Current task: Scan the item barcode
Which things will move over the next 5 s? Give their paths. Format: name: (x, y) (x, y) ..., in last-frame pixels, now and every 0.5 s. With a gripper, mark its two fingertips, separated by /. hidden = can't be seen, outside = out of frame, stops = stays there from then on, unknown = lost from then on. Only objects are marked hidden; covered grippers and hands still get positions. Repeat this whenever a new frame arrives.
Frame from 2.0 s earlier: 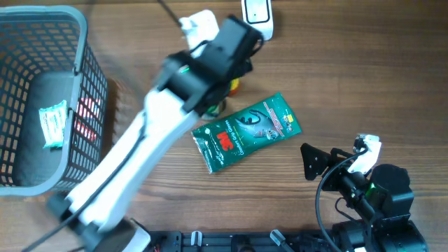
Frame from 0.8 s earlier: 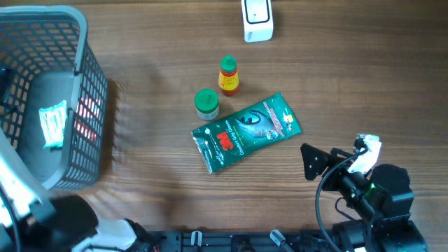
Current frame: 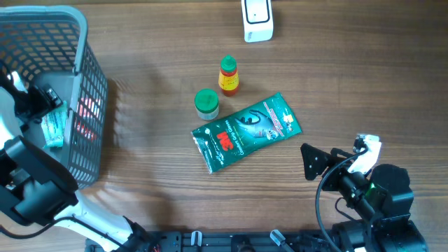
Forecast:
light teal wipes packet: (55, 125) (55, 125) (51, 125) (48, 124) (32, 84) (116, 74) (226, 90) (277, 105) (312, 118) (317, 123) (317, 123)
robot's left gripper: (29, 125)/(60, 105) (41, 126)/(70, 108) (52, 122)/(66, 114) (39, 114)/(53, 105) outside/(5, 58) (105, 63)/(121, 61) (233, 78)/(249, 80) (294, 102)/(308, 104) (309, 112)/(325, 108) (305, 115)/(330, 110) (263, 83)/(298, 93)

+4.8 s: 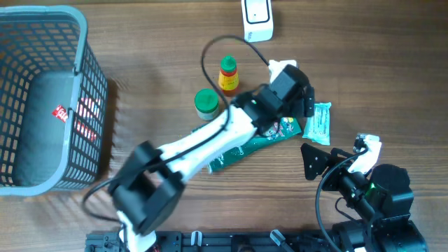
small red and white packet: (89, 109) (89, 109) (89, 109) (89, 109) (87, 108) (84, 106) (71, 79) (150, 73) (252, 72) (283, 120) (284, 122)
robot's left gripper: (282, 99)/(313, 99) (173, 39)/(225, 46) outside (59, 112)/(64, 77) (94, 119)/(96, 87) (91, 122)/(94, 96) (78, 101)/(81, 85) (41, 62)/(45, 41) (237, 79)/(256, 72) (273, 119)/(292, 117) (259, 106)/(288, 103)

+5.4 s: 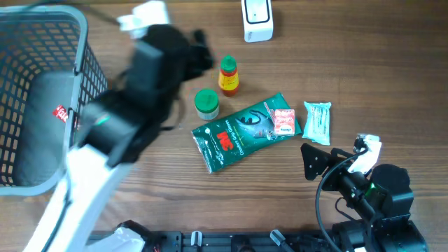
red stick sachet: (74, 123) (74, 123) (74, 123) (73, 125) (53, 109) (90, 100) (180, 108) (253, 115) (256, 118) stops
robot's left gripper: (157, 47)/(197, 32) outside/(20, 72) (68, 145)/(81, 121) (76, 135)/(76, 135) (41, 105)/(41, 104) (117, 70)/(117, 70) (236, 104)/(236, 104) (256, 120)/(256, 120) (258, 121)/(258, 121) (239, 124)/(271, 121) (179, 30)/(226, 15)
robot's right gripper: (303, 146)/(331, 149) (303, 146)/(331, 149) (303, 146)/(331, 149) (303, 146)/(331, 149) (303, 146)/(331, 149) (303, 146)/(331, 149) (303, 146)/(331, 149) (303, 146)/(331, 149) (303, 146)/(331, 149) (304, 145)/(331, 150) (309, 155)/(323, 179)

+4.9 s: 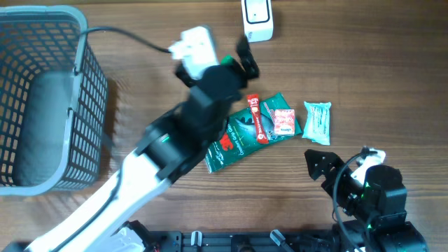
small red and white packet: (284, 122) (284, 122) (284, 122) (284, 122) (284, 122) (284, 122) (283, 120) (280, 116) (277, 117) (272, 120) (265, 126)
red stick sachet: (257, 119) (257, 119) (257, 119) (257, 119) (257, 119) (257, 119) (257, 119) (256, 118) (254, 118) (251, 117) (246, 117)
green 3M gloves pack: (246, 132) (246, 132) (246, 132) (246, 132) (246, 132) (246, 132) (246, 132) (245, 132) (243, 132) (240, 132) (237, 133)
robot's left gripper: (199, 47)/(242, 34) (141, 26)/(202, 30) (118, 50)/(172, 61) (138, 109)/(178, 122) (143, 114)/(182, 127) (144, 114)/(182, 126) (137, 115)/(177, 128) stops
robot's right gripper: (307, 152)/(325, 172) (315, 160)/(325, 190) (302, 142)/(319, 164) (284, 127)/(303, 148) (292, 122)/(302, 144) (286, 123)/(293, 140) (293, 124)/(295, 132) (284, 121)/(288, 134) (281, 115)/(284, 133) (279, 120)/(281, 133) (274, 123)/(274, 124)

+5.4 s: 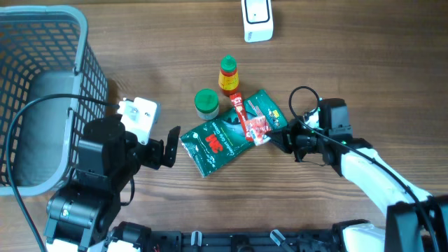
small red and white packet: (259, 130) (253, 161) (257, 170) (268, 135) (278, 67) (272, 24) (258, 4) hidden hidden hidden hidden
robot's right gripper: (267, 136)/(267, 137) (259, 162)/(259, 163) (265, 185)/(265, 186) (297, 122)/(297, 122) (298, 63)/(299, 63) (275, 7)/(276, 7) (271, 2)/(272, 2) (339, 0)/(340, 1) outside outside (357, 75)/(375, 106)

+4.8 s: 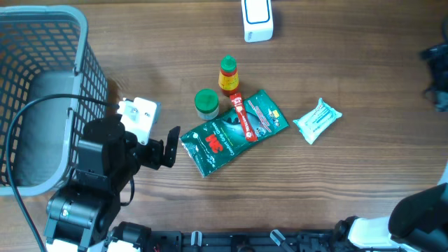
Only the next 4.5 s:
light teal wipes packet: (318, 121) (318, 121) (317, 119) (318, 119) (318, 119) (320, 120) (318, 118) (318, 116) (306, 118) (277, 127)
red stick sachet: (243, 117) (243, 117) (243, 117) (243, 117) (243, 117) (243, 117) (243, 117) (243, 117) (240, 119) (233, 124)
green 3M gloves pack: (234, 133) (234, 133) (234, 133) (234, 133) (234, 133) (234, 133) (234, 133) (234, 133) (231, 135) (223, 139)
robot's right gripper: (422, 56)/(434, 92) (318, 120)/(340, 143) (313, 125)/(326, 142) (295, 119)/(325, 124) (294, 110)/(314, 120) (309, 124)/(318, 129) (306, 101)/(319, 107) (312, 114)/(325, 118) (286, 122)/(287, 123) (273, 124)/(274, 124)

